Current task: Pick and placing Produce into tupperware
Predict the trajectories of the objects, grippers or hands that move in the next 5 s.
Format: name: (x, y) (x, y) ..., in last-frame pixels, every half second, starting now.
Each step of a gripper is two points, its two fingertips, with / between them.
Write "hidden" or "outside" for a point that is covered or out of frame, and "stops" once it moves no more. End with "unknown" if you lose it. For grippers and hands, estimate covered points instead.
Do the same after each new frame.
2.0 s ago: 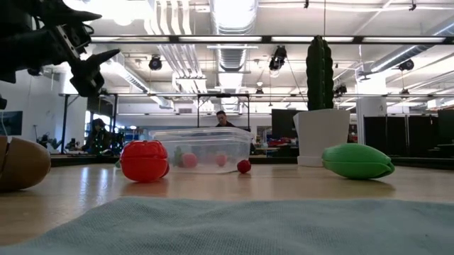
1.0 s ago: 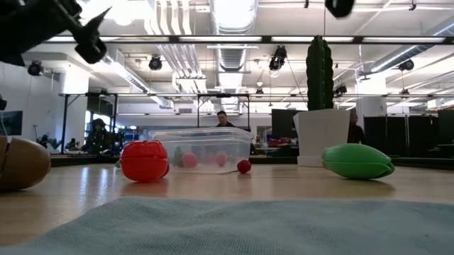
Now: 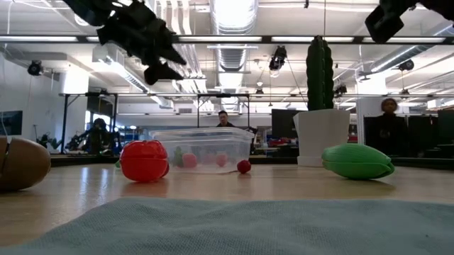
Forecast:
robot's left gripper: (183, 71)/(185, 58) (175, 102)/(170, 103) (184, 114)/(181, 118) (193, 105)/(190, 111) (194, 105)/(194, 109) (193, 103)/(196, 107) (176, 120)/(181, 121) (182, 133)/(192, 132) (181, 141)/(191, 140) (183, 144)/(192, 143) (182, 151)/(191, 150)

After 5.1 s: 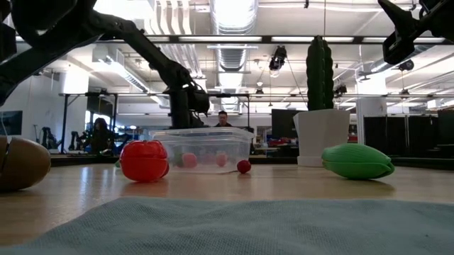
small red toy fruit: hidden hidden (187, 140) (190, 134) (196, 129) (208, 160) (204, 161) stops
robot's left gripper: (181, 151)/(189, 151) (185, 152)/(189, 152) (181, 150)/(185, 150) (202, 103)/(202, 102) (200, 123)/(201, 121) (202, 122)/(206, 119) (203, 109)/(215, 105) (201, 134)/(214, 132) (204, 150)/(217, 148) (203, 156)/(216, 154) (207, 155)/(214, 155)
robot's right gripper: outside outside outside outside outside/(379, 5) outside/(379, 5) outside/(378, 7) outside stops

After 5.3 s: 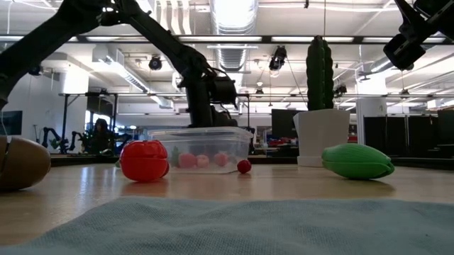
red toy strawberry: (209, 157) (203, 101) (194, 117) (211, 157) (216, 159) (216, 159) (216, 159) (216, 159) (216, 159) (216, 159) hidden
light green toy vegetable: (131, 162) (131, 162) (131, 162) (131, 162) (131, 162) (131, 162) (131, 162) (131, 162) (138, 151) (173, 96) (210, 149)
robot's left gripper: (207, 154)/(214, 153) (203, 102)/(209, 99) (188, 118)/(191, 115) (201, 116)/(207, 114) (164, 114)/(171, 115) (139, 132)/(151, 133) (133, 155)/(145, 157) (142, 156)/(151, 157) (149, 149)/(155, 149) (175, 85)/(181, 80) (208, 103)/(216, 96)
robot's right gripper: outside outside outside outside outside/(401, 1) stops

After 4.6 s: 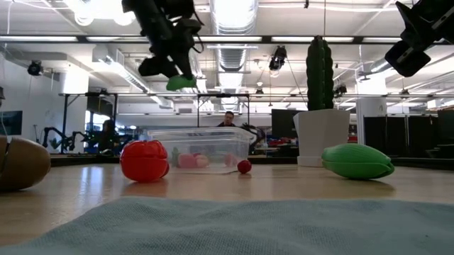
clear plastic tupperware: (200, 150) (200, 150) (201, 150) (199, 150) (188, 150) (182, 149) (174, 149) (174, 149) (169, 150) stops
small red toy fruit: (201, 161) (200, 161) (194, 161) (191, 161) (180, 160) (175, 160) hidden hidden hidden hidden hidden
light green toy vegetable: (182, 83) (213, 152) (226, 161) (222, 161) (207, 161) (198, 161) (187, 161) stops
dark red toy cherry: (244, 166) (244, 166) (244, 166) (241, 166) (227, 166) (218, 166) (206, 166) stops
robot's left gripper: (181, 80)/(187, 74) (207, 109)/(216, 101) (215, 79)/(212, 69) (255, 75)/(249, 74) (259, 120)/(253, 118) (241, 127)/(234, 125) (223, 128)/(213, 126) (224, 129)/(213, 128) (220, 66)/(217, 63) (183, 16)/(184, 10) (146, 19)/(144, 6)
robot's right gripper: outside/(400, 1) outside/(400, 1) outside/(409, 2) outside/(409, 4) outside/(410, 5) outside/(412, 4) outside/(412, 9) outside/(413, 10) outside/(399, 6) (358, 11)/(348, 39) (296, 17)/(297, 43)

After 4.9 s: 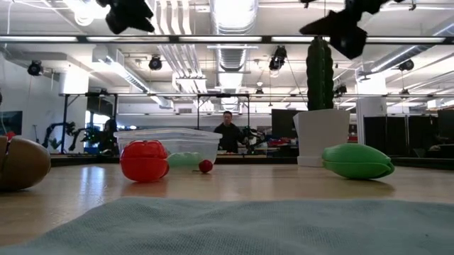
dark red toy cherry: (206, 166) (206, 166) (206, 166) (206, 166) (206, 166) (204, 166) (204, 166) (206, 166) (210, 163) (218, 151) (229, 133)
robot's left gripper: (151, 27)/(149, 16) (124, 4)/outside outside outside outside outside (114, 0)/outside (114, 2)/outside (116, 4)/outside stops
robot's right gripper: (301, 5)/(301, 33) (248, 16)/(258, 44) (234, 76)/(249, 88) (233, 93)/(245, 103) (215, 122)/(223, 128) (202, 159)/(210, 160) (199, 164)/(209, 163) (202, 169)/(214, 169) (204, 169)/(211, 169) (204, 160)/(210, 160) (231, 149)/(235, 149)

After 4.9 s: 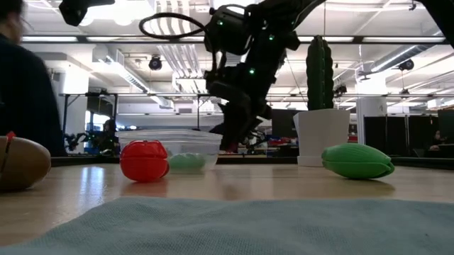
dark red toy cherry: (228, 145) (230, 84) (187, 93) hidden hidden hidden hidden hidden hidden hidden hidden
green toy corn husk: (358, 161) (358, 161) (358, 161) (358, 161) (358, 161) (358, 161) (358, 161) (361, 162) (363, 161) (354, 154) (292, 118)
robot's left gripper: (118, 6)/outside (116, 11)/outside (119, 12)/outside (119, 14)/outside (118, 16)/(117, 2) (116, 23)/(115, 9) stops
robot's right gripper: (223, 149)/(228, 149) (225, 90)/(230, 93) (180, 93)/(186, 98) (174, 114)/(186, 120) (266, 124)/(275, 126) (332, 128)/(353, 128) (329, 139)/(354, 139) (336, 161)/(359, 159) (342, 173)/(366, 170) (355, 176)/(371, 174) (285, 129)/(305, 137)

